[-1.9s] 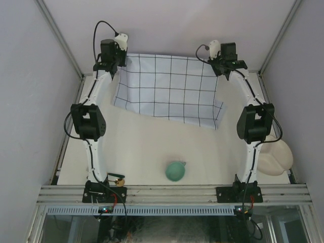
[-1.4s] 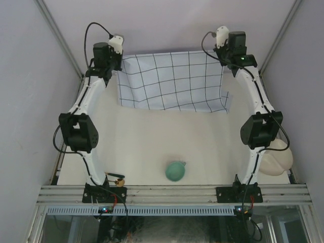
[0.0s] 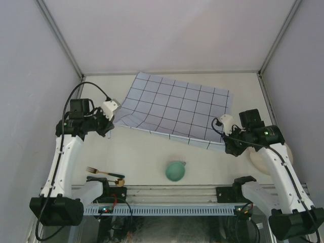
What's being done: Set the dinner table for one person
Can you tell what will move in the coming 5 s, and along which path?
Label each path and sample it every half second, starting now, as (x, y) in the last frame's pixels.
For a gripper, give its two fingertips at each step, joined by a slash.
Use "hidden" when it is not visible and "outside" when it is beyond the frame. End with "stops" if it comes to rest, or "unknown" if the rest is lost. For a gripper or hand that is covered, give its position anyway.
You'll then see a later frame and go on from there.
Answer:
light blue checked cloth: (175, 111) (170, 120) (168, 125) (168, 125) (168, 125) (168, 125) (168, 125) (168, 125) (168, 125) (168, 124) (167, 120)
robot's left gripper: (114, 126)/(114, 126) (106, 125)/(116, 136) (101, 94)/(113, 96) (94, 103)/(106, 103) (91, 102)/(103, 103) (82, 104)/(95, 103) (80, 104)/(93, 104) stops
robot's right gripper: (227, 151)/(227, 151) (230, 159)/(238, 150) (222, 130)/(239, 120) (224, 108)/(237, 103) (231, 92)/(243, 91) (222, 93)/(233, 93) (225, 95)/(236, 95) (225, 98)/(235, 98) (224, 98)/(228, 97) (225, 97)/(226, 97) (219, 85)/(220, 85)

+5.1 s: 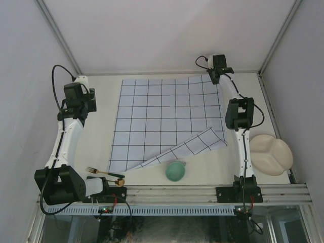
light blue checked cloth: (167, 119) (172, 116) stops
robot's left gripper: (78, 105)/(91, 104) (88, 109)/(98, 109) (94, 105)/(105, 105) (96, 113)/(107, 113) (92, 115)/(104, 115) (90, 117)/(102, 117) stops
robot's right gripper: (218, 81)/(219, 81) (216, 79)/(230, 73) (215, 88)/(233, 81) (220, 132)/(236, 126) (210, 125)/(222, 119) (210, 129)/(220, 123) (213, 128)/(217, 125) (221, 124)/(222, 124) (224, 150)/(232, 144) (214, 125)/(224, 120) (201, 126)/(210, 121)

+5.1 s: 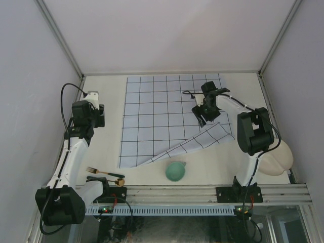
robot's right gripper: (202, 126)/(210, 121) (205, 132)/(213, 127) (208, 130)/(212, 128) (213, 127)/(219, 124) (217, 125)/(224, 122) (214, 127)/(220, 124) (216, 126)/(222, 123) (218, 125)/(219, 124) (215, 125)/(225, 120) (217, 124)/(221, 122) (218, 123)/(219, 123)

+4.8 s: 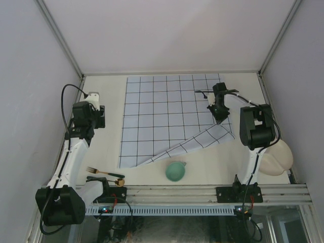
robot's left gripper: (90, 118)/(102, 119) (90, 118)/(102, 119) (90, 118)/(102, 119) (91, 118)/(102, 119) (91, 118)/(103, 119) (91, 118)/(103, 119) (91, 118)/(102, 118) (90, 117)/(102, 117) (110, 125)/(119, 125) (119, 128)/(126, 126) (122, 124)/(127, 122)
robot's right gripper: (218, 123)/(219, 123) (220, 124)/(221, 124) (224, 131)/(224, 131) (230, 144)/(231, 144) (240, 153)/(240, 153) (240, 159)/(254, 147) (248, 138)/(267, 133) (247, 136)/(266, 134) stops

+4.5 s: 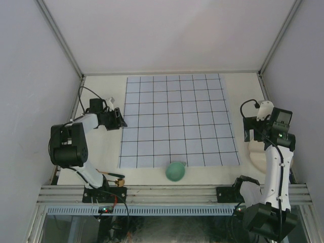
robot's left gripper: (120, 127)/(127, 125) (123, 124)/(127, 122) (125, 124)/(125, 124) (124, 116)/(124, 116) (121, 117)/(124, 116) (107, 113)/(111, 113) (87, 115)/(92, 114) (81, 116)/(86, 115) stops
robot's right gripper: (246, 134)/(265, 132) (246, 135)/(266, 132) (246, 135)/(266, 132) (245, 135)/(265, 132) (243, 135)/(263, 132) (239, 133)/(258, 129) (231, 94)/(243, 94) (219, 104)/(228, 104) (223, 110)/(232, 112) stops

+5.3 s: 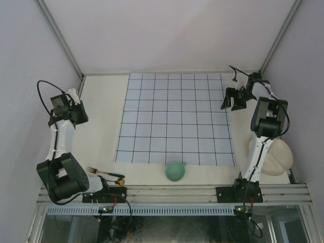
robot's left gripper: (82, 118)/(87, 117) (82, 118)/(87, 117) (82, 118)/(87, 117) (82, 118)/(87, 117) (82, 119)/(87, 118) (83, 114)/(88, 113) (84, 113)/(89, 112) (79, 114)/(84, 113) (76, 116)/(81, 115) stops
robot's right gripper: (221, 109)/(231, 110) (220, 108)/(228, 108) (223, 108)/(223, 108) (223, 105)/(223, 105) (220, 108)/(227, 109) (236, 112)/(252, 109) (240, 143)/(256, 135) (240, 152)/(254, 143) (243, 152)/(257, 144) (248, 153)/(261, 146) (251, 153)/(258, 149)

